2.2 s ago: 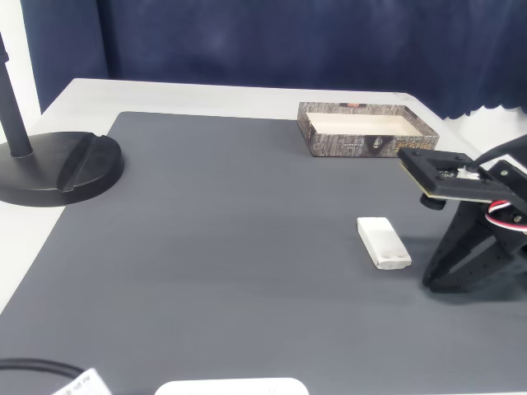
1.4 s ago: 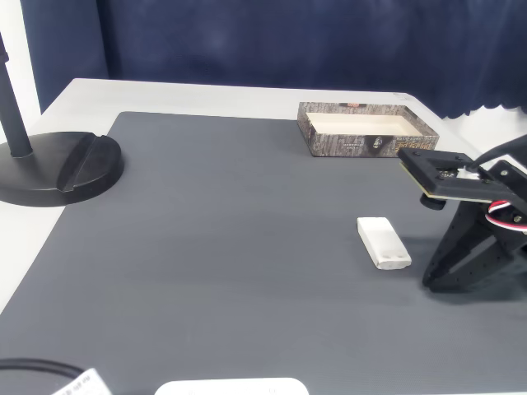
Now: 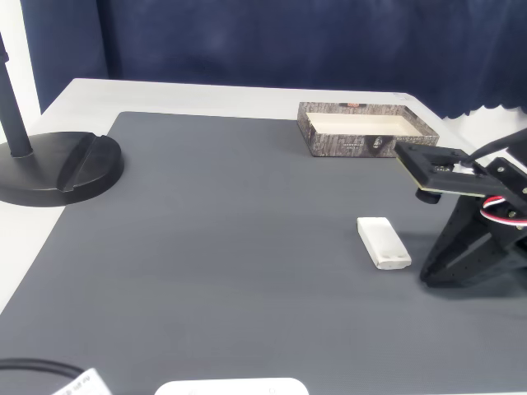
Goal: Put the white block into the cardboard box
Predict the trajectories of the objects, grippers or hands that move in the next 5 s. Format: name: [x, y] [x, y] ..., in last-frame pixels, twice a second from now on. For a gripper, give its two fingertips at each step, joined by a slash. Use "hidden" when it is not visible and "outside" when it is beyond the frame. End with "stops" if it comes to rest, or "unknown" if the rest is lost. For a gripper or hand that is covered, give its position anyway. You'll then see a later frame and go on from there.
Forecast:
black robot gripper: [421, 277]/[427, 285] [432, 253]/[439, 260] [435, 231]/[442, 237] [428, 213]/[433, 219] [416, 208]/[423, 213] [402, 206]/[411, 210] [389, 204]/[400, 207] [381, 205]/[399, 207] [374, 205]/[398, 207] [370, 210]/[407, 212] [367, 216]/[417, 217]

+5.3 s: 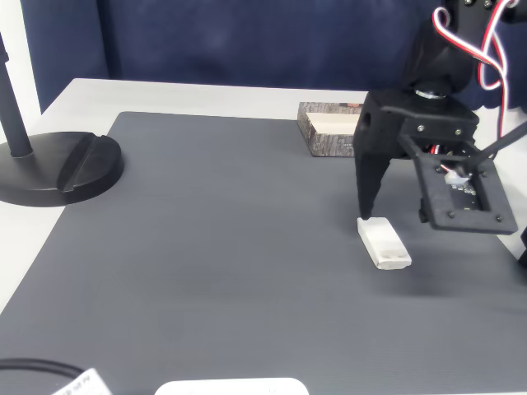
white block: [384, 243] [384, 243] [384, 243] [384, 243] [384, 243] [383, 243] [382, 243] [383, 238] [391, 208] [387, 172] [377, 131]
black robot gripper: [365, 219]/[422, 221] [362, 225]/[419, 225] [360, 231]/[415, 230] [358, 236]/[411, 234] [358, 240]/[407, 237] [358, 243]/[403, 239] [360, 243]/[398, 239] [363, 237]/[396, 234] [372, 208]/[405, 211] [374, 171]/[399, 179] [372, 128]/[384, 140]

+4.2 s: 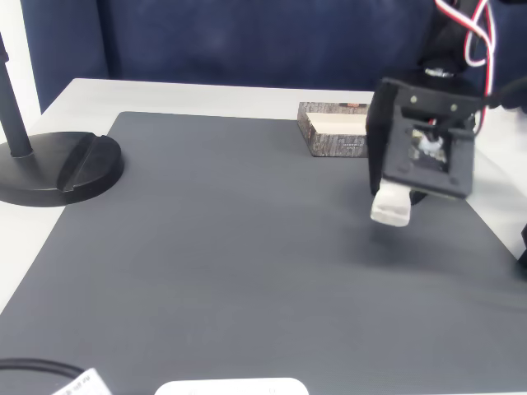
white block: [394, 197] [383, 156] [373, 115] [374, 102] [369, 109] [365, 114] [362, 117] [359, 123] [357, 131] stops
black robot gripper: [375, 197]/[408, 202] [374, 154]/[393, 163] [372, 111]/[378, 124] [377, 97]/[377, 110] [370, 105]/[372, 117] [364, 110]/[368, 122] [361, 113]/[366, 125] [358, 118]/[364, 131] [356, 126]/[361, 138] [354, 125]/[364, 140] [352, 125]/[366, 141]

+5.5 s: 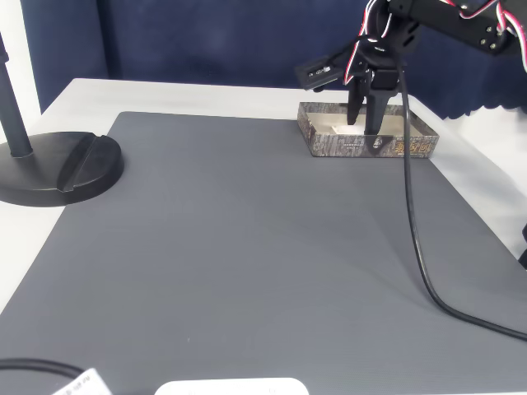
black robot gripper: [350, 124]/[369, 142] [361, 95]/[375, 114] [372, 66]/[381, 86] [391, 107]/[398, 119] [409, 148]/[414, 155] [418, 191]/[426, 197] [406, 237]/[413, 245] [404, 247]/[411, 255] [401, 257]/[409, 265] [404, 265]/[413, 273] [412, 271]/[419, 279]

